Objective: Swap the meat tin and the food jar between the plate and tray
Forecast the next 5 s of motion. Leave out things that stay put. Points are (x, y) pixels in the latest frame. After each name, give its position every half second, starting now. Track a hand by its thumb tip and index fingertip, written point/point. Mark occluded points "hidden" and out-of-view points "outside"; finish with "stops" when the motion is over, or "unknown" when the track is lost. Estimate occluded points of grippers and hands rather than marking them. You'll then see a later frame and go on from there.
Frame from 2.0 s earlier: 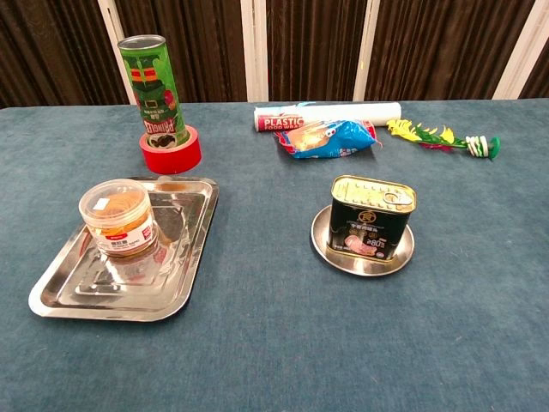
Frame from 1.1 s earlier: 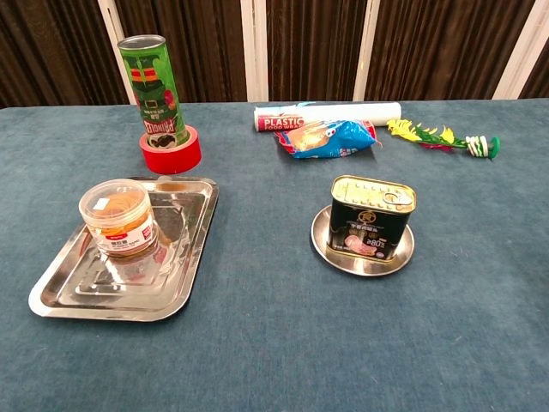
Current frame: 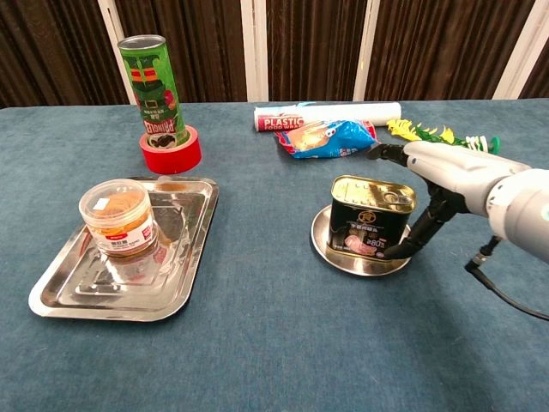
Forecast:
black and gold meat tin: (371, 218) (371, 218) (368, 215) (341, 190) (270, 165) (244, 191) (241, 197) stops
left robot hand: outside outside outside outside outside outside outside outside (0, 189)/(23, 106) (98, 231)/(130, 158) (126, 227)/(150, 178)
right robot hand: (383, 254)/(369, 156) (365, 241)/(359, 178) (355, 222)/(354, 173) (324, 197)/(325, 147) (254, 173)/(257, 123) (232, 198)/(232, 152) (235, 205)/(221, 118) (377, 182)/(360, 77) outside outside outside

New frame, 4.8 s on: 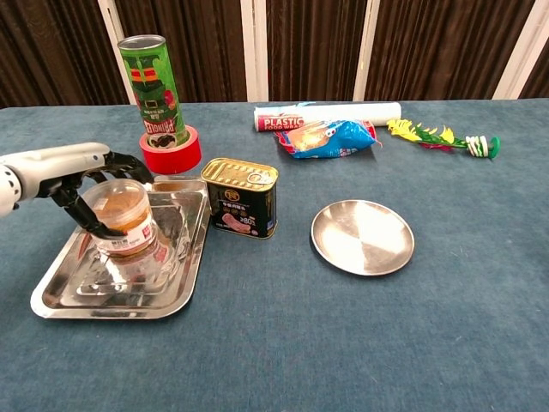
black and gold meat tin: (241, 197) (241, 197) (241, 197) (241, 197) (241, 197) (241, 197) (241, 197) (241, 197) (237, 193) (206, 153) (120, 176)
clear jar with orange contents: (118, 217) (118, 199) (184, 210) (229, 239) (260, 266) stops
left robot hand: (125, 235)/(152, 182) (127, 214)/(147, 171) (189, 230)/(224, 174) (226, 270)/(269, 202) (252, 304)/(301, 224) (248, 228)/(284, 152) (242, 180)/(268, 111) (246, 198)/(269, 152) (243, 197)/(264, 164) (217, 156)/(235, 119) (130, 178)/(148, 142)

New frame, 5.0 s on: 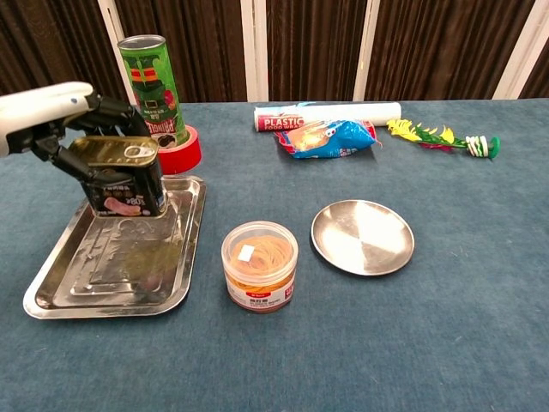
black and gold meat tin: (120, 176) (126, 212) stops
clear jar with orange contents: (260, 266) (260, 266) (260, 266) (260, 266) (260, 266) (260, 266) (260, 267) (264, 268) (295, 243) (350, 210) (360, 217)
left robot hand: (130, 178)/(148, 142) (137, 214)/(155, 176) (128, 233)/(160, 164) outside outside outside outside outside outside outside outside
right robot hand: outside outside outside outside outside (294, 299)/(243, 181) (281, 298)/(243, 199) (272, 302)/(242, 226) (299, 272)/(274, 202) (352, 235)/(329, 171) (371, 235)/(341, 153)

